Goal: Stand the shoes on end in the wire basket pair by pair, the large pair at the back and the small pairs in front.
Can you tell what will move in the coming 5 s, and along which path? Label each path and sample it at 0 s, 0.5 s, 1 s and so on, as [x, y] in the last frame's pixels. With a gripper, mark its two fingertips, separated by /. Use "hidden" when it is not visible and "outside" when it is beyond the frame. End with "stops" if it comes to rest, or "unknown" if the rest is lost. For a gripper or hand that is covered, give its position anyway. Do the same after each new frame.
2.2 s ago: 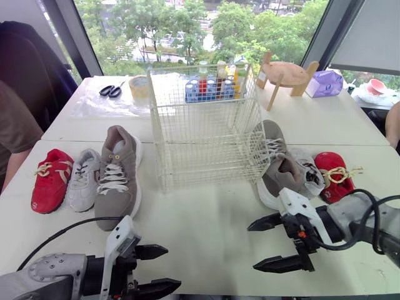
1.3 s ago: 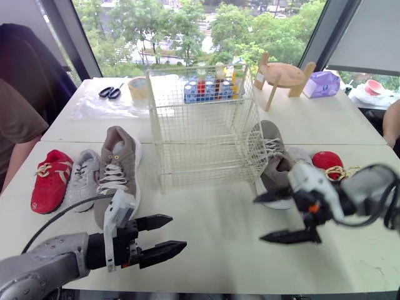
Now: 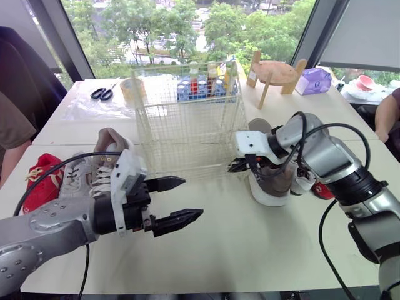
large gray sneaker: [269, 163] [269, 163] [269, 163] [269, 163] [269, 163] [267, 164] [264, 128] [263, 61] [249, 39] [222, 57] [190, 54]
small white sneaker: [298, 171] [298, 171] [298, 171] [298, 171] [298, 171] [295, 170] [292, 165] [291, 157] [290, 153] stops
left gripper: [186, 181]/[204, 211] [189, 183]/[207, 212] [189, 182]/[206, 209] [195, 191]/[211, 218] [202, 201]/[217, 229] [201, 202]/[216, 229] [179, 149]/[184, 168] [138, 49]/[127, 53] [125, 16]/[112, 13] [136, 41]/[135, 36] [135, 45]/[140, 39]
right gripper: [230, 163]/[227, 171] [220, 169]/[218, 175] [223, 135]/[218, 148] [265, 124]/[248, 135] [289, 152]/[268, 157] [280, 164]/[268, 168] [285, 123]/[279, 129] [297, 41]/[290, 52] [291, 11]/[283, 28] [269, 25]/[261, 50] [253, 37]/[249, 54]

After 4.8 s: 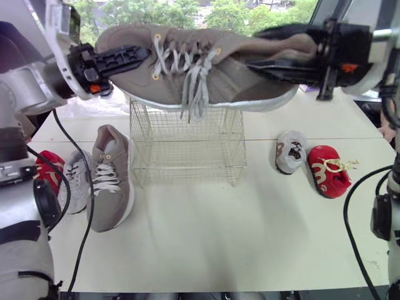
large gray sneaker: [205, 69] [159, 23] [169, 13] [188, 26] [191, 27] [194, 2] hidden hidden [212, 65] [215, 70] [217, 77]
left gripper: [143, 58]/[151, 52] [121, 19]/[118, 15] [135, 25]/[130, 16] [151, 44]/[151, 33] [157, 54]/[157, 45] [148, 94]/[165, 93] [144, 110]/[168, 116] [143, 122]/[167, 132] [142, 133]/[166, 147] [125, 130]/[152, 142] [105, 123]/[134, 132]
right gripper: [254, 35]/[246, 64] [253, 40]/[254, 34] [227, 18]/[232, 5] [221, 4]/[224, 0] [218, 3]/[220, 0] outside outside outside [214, 75]/[210, 81] [251, 52]/[244, 63] [298, 22]/[286, 41]

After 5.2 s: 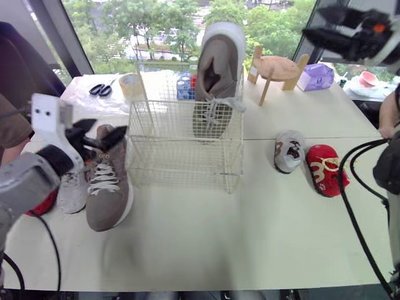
large gray sneaker: [218, 80] [223, 81] [223, 81] [223, 81] [229, 80] [233, 81] [233, 81] [233, 81] [233, 81] [227, 82] [225, 83]
large gray sneaker: [112, 179] [112, 179] [113, 176] [115, 167] [97, 68] [141, 17] [165, 18] [164, 42] [169, 74] [165, 79] [164, 80]
left gripper: [97, 121]/[127, 127] [96, 130]/[101, 135] [106, 137]/[111, 143] [104, 134]/[108, 137] outside outside outside [146, 28]/[152, 32] [148, 70]/[160, 71] [126, 80]/[156, 96] [162, 123]/[187, 142]
right gripper: [316, 11]/[302, 32] [246, 106]/[251, 142] [237, 120]/[238, 156] [230, 122]/[227, 156] [237, 111]/[234, 143] [244, 105]/[238, 136] [252, 105]/[244, 133] [253, 107]/[246, 133] [250, 109]/[243, 134] [251, 114]/[244, 135] [279, 129]/[265, 139]

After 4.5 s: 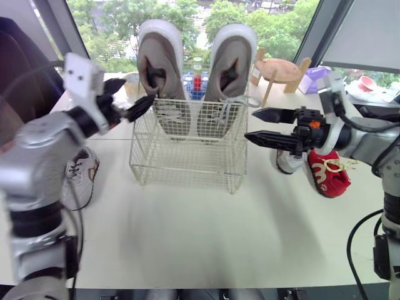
small white sneaker: [290, 153] [290, 153] [290, 153] [290, 154] [298, 146] hidden hidden [191, 48] [257, 23] [302, 96] [283, 151]
small red sneaker: [329, 172] [329, 172] [329, 172] [327, 171] [328, 170] [333, 95] [295, 80] [244, 122] [278, 109] [323, 154] [333, 181]
left gripper: [126, 80]/[156, 96] [162, 123]/[187, 142] [198, 165]/[217, 187] [199, 168]/[219, 190] [191, 166]/[210, 188] [153, 89]/[161, 84] [134, 39]/[136, 19] [137, 40]/[141, 24] [141, 49]/[141, 33] [149, 66]/[150, 56] [155, 84]/[160, 80]
right gripper: [251, 114]/[244, 135] [279, 129]/[265, 139] [306, 144]/[286, 142] [296, 152]/[276, 155] [300, 148]/[283, 153] [306, 57]/[290, 59] [262, 28]/[248, 40] [209, 58]/[196, 83] [257, 30]/[241, 48] [303, 96]/[288, 109] [302, 140]/[286, 156]

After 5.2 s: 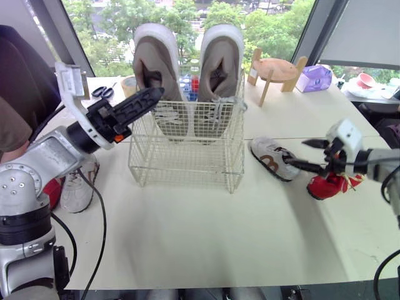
small white sneaker: [275, 159] [278, 159] [278, 159] [274, 156] [312, 40] [238, 28] [208, 45] [188, 14] [197, 1] [217, 20] [236, 39]
left gripper: [157, 91]/[164, 89] [160, 94]/[167, 94] [164, 129]/[176, 142] [166, 147]/[178, 168] [132, 51]/[134, 40] [154, 31]/[157, 16] [172, 43]/[182, 34] [148, 22]/[151, 5] [156, 3]/[150, 0] [156, 53]/[160, 55] [157, 103]/[170, 110]
right gripper: [301, 142]/[284, 161] [290, 150]/[275, 168] [288, 155]/[274, 173] [285, 155]/[273, 168] [309, 41]/[295, 56] [247, 39]/[230, 59] [216, 53]/[201, 80] [284, 14]/[259, 46] [234, 22]/[245, 0] [250, 25]/[254, 14] [265, 28]/[264, 28]

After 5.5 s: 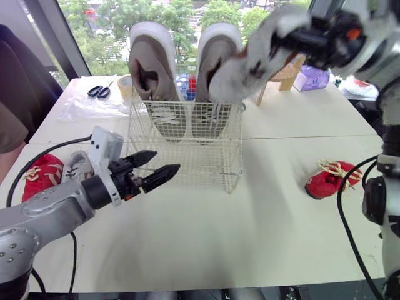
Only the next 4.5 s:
small white sneaker: [256, 58] [230, 121] [226, 127] stops
small white sneaker: [79, 181] [79, 181] [79, 181] [79, 181] [79, 181] [80, 180] [85, 176] [86, 174] [84, 174] [81, 172]
small red sneaker: [47, 182] [47, 182] [47, 182] [47, 182] [45, 183] [44, 182] [48, 173] [49, 169] stops
left gripper: [157, 152]/[180, 165] [156, 155]/[177, 169] [152, 156]/[174, 169] [104, 149]/[113, 154] [79, 151]/[85, 155] [70, 155]/[78, 161] [74, 150]/[83, 156] [75, 141]/[83, 147] [82, 137]/[89, 143] [84, 147]/[89, 151]
right gripper: [280, 31]/[273, 41] [244, 88]/[240, 111] [226, 96]/[227, 124] [260, 75]/[261, 109] [260, 94]/[263, 131] [245, 125]/[250, 163] [241, 124]/[244, 161] [238, 124]/[239, 160] [235, 122]/[236, 156] [238, 122]/[236, 156]

